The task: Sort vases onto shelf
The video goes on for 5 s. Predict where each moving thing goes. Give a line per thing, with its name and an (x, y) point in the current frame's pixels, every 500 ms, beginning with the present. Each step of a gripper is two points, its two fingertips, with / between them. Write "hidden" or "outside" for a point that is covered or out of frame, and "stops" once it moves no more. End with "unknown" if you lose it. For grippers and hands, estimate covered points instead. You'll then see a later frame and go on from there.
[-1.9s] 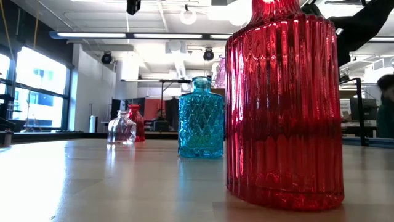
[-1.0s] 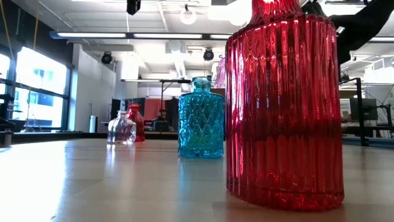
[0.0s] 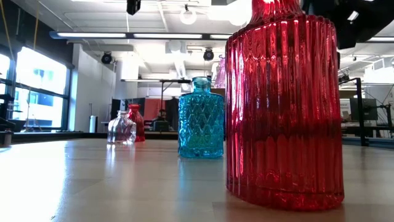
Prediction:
robot's left gripper: outside outside outside outside outside (180, 16)/(182, 8) (176, 49)/(180, 43) (149, 69)/(154, 66) (139, 87)/(144, 84) (131, 101)/(137, 100) (128, 104)/(133, 103)
robot's right gripper: (276, 73)/(299, 78) (277, 59)/(300, 65) (280, 36)/(299, 46) (274, 8)/(285, 25) outside/(277, 18) outside/(269, 6) (253, 0)/(261, 17) (249, 6)/(258, 22) stops

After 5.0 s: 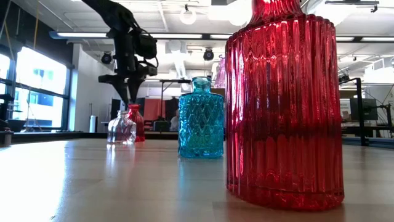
small red ribbed vase: (134, 123) (130, 123) (131, 123) (132, 122) (139, 113) (156, 92) (171, 68) (184, 44) (192, 25) (192, 12) (195, 2)
robot's left gripper: (128, 104)/(133, 103) (126, 107)/(131, 107) (128, 107)/(128, 107) (130, 106)/(130, 106) (137, 97)/(137, 97) (153, 76)/(153, 76) (162, 51)/(162, 51) (177, 22)/(177, 22) (180, 6)/(180, 6) outside outside
robot's right gripper: (250, 8)/(258, 24) (250, 8)/(258, 24) (250, 8)/(258, 24) (250, 8)/(258, 24) (250, 8)/(258, 24) (249, 7)/(258, 24) outside/(253, 19) outside/(250, 14) outside/(232, 15) outside/(211, 17) outside/(195, 9)

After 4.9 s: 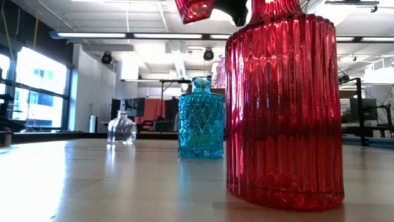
small red ribbed vase: (193, 2) (204, 0) (212, 1) (217, 1) (221, 0) (221, 0) (232, 0) (243, 0) (252, 0) hidden hidden
robot's right gripper: outside/(198, 11) outside outside/(191, 1) outside/(193, 11) outside/(195, 6) outside/(196, 3) outside/(199, 14) outside/(211, 0) outside outside/(271, 1) (274, 5)/(281, 12)

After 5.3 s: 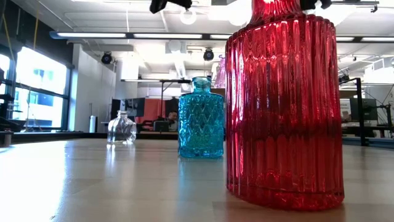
robot's left gripper: (190, 7)/(191, 5) (185, 16)/(186, 15) (179, 25)/(180, 24) (174, 30)/(174, 30) (170, 33)/(171, 32) stops
robot's right gripper: (272, 16)/(280, 21) (270, 25)/(280, 29) (260, 41)/(272, 44) (253, 54)/(266, 56) (251, 68)/(264, 69) (252, 80)/(265, 81) (252, 82)/(264, 83) (250, 84)/(262, 84) (249, 86)/(261, 86) (250, 87)/(263, 87) (250, 90)/(264, 90)

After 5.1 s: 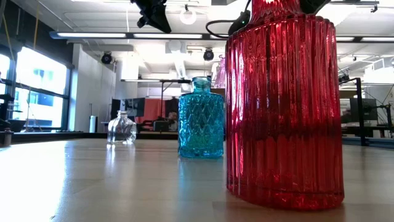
robot's left gripper: (170, 33)/(171, 33) (170, 33)/(171, 33) (170, 33)/(171, 33) (170, 33)/(171, 33) (170, 33)/(171, 33) (170, 33)/(171, 33) (170, 33)/(171, 33) (172, 31)/(173, 31) (174, 30)/(175, 29) (177, 29)/(178, 28) (178, 28)/(179, 27)
robot's right gripper: (250, 90)/(264, 90) (248, 90)/(266, 90) (248, 85)/(268, 86) (251, 77)/(271, 77) (257, 62)/(277, 62) (260, 43)/(278, 45) (256, 22)/(269, 33) (262, 18)/(272, 41) (296, 17)/(311, 46) (355, 13)/(382, 42) outside

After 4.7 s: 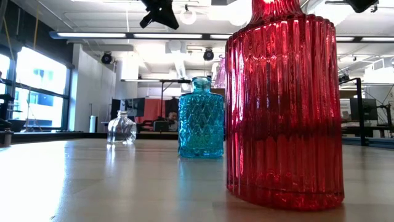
robot's right gripper: (380, 8)/outside outside outside outside outside outside outside outside outside outside outside

